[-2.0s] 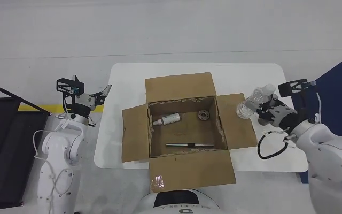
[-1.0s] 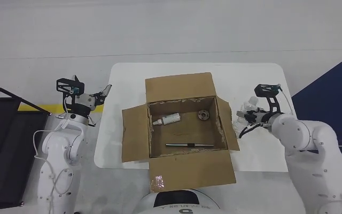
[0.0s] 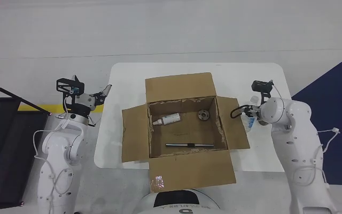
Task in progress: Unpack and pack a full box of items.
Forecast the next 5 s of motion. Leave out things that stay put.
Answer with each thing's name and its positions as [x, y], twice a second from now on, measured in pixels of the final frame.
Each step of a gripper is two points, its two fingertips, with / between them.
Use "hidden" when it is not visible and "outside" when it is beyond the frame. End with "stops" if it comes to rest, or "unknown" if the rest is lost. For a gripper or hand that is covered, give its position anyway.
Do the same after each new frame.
open cardboard box: [187, 129] [187, 129] [187, 129] [178, 130] [173, 130] stops
clear plastic water bottle: [250, 114] [248, 111] [246, 109] stops
small white bottle: [168, 119] [168, 119] [168, 119] [162, 121] stops
round metal flange: [204, 115] [204, 115] [204, 115] [196, 115] [191, 115] [191, 115] [191, 115] hidden hidden hidden hidden
metal rod with black band: [190, 145] [190, 145] [190, 145] [183, 145] [178, 146] stops
robot's right gripper: [240, 110]/[260, 114] [234, 109]/[265, 114] [227, 112]/[257, 114] [204, 118]/[219, 116] [194, 109]/[207, 107] [186, 118]/[210, 105] [171, 133]/[192, 106] [167, 137]/[182, 110] [171, 137]/[189, 114] [175, 133]/[188, 118] [173, 131]/[185, 117]

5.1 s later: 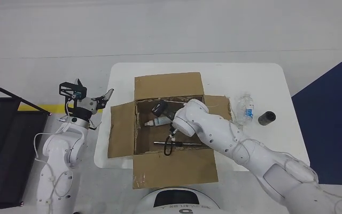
small white bottle: [159, 121] [159, 121] [159, 121] [159, 121] [158, 121] [158, 120] [158, 119] [162, 117] [171, 115] [225, 113] [265, 113]
robot's right gripper: [169, 131]/[182, 116] [158, 133]/[166, 112] [158, 135]/[166, 108] [158, 133]/[160, 112] [159, 134]/[163, 110] [160, 121]/[161, 116] [161, 120]/[162, 117] [165, 118]/[167, 113] [173, 122]/[175, 117] [226, 112]/[229, 108] [254, 116]/[258, 114]

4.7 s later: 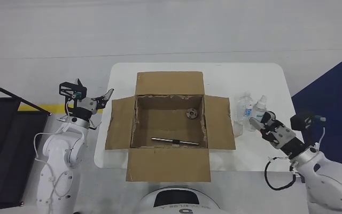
small white bottle: [258, 113] [270, 113] [282, 135] [275, 129] [272, 128] [266, 131] [265, 132] [265, 131] [265, 132] [265, 132] hidden
robot's right gripper: [253, 115]/[256, 113] [266, 115]/[270, 114] [279, 136]/[283, 137] [272, 130]/[275, 132] [269, 129]/[273, 132] [263, 127]/[271, 134] [266, 126]/[274, 133] [270, 120]/[284, 127] [250, 124]/[270, 124] [226, 122]/[250, 99] [190, 130]/[212, 98]

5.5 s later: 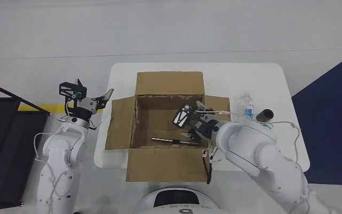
robot's right gripper: [180, 135]/[200, 103] [176, 127]/[182, 113] [176, 125]/[184, 106] [183, 122]/[190, 107] [187, 121]/[193, 108] [189, 120]/[195, 108] [192, 117]/[194, 112] [191, 114]/[191, 113] [188, 120]/[195, 110] [189, 115]/[195, 106] [191, 111]/[194, 106]

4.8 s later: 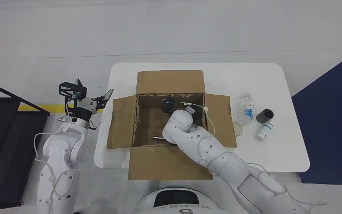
robot's right gripper: [190, 112]/[195, 105] [194, 111]/[196, 107] [191, 110]/[192, 110] [191, 114]/[191, 114] [193, 114]/[198, 107] [196, 113]/[200, 109] [190, 110]/[190, 110] [187, 114]/[188, 113] [180, 121]/[194, 107] [185, 117]/[192, 109] [184, 110]/[185, 109]

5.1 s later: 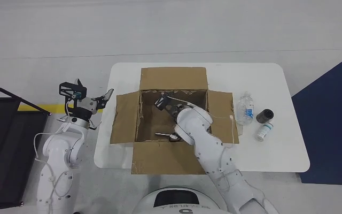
round metal flange: hidden hidden [186, 119] [238, 126] [262, 127] [266, 135] [269, 142] [270, 145] [267, 145] [256, 139] [248, 134]
robot's right gripper: [178, 110]/[179, 109] [170, 118]/[171, 117] [185, 118]/[186, 117] [233, 126]/[234, 125] [262, 127]/[263, 127] [268, 141]/[268, 142] [266, 141]/[267, 141] [267, 141]/[270, 146] [271, 143]/[276, 152] [274, 135]/[279, 138] [220, 136]/[220, 135]

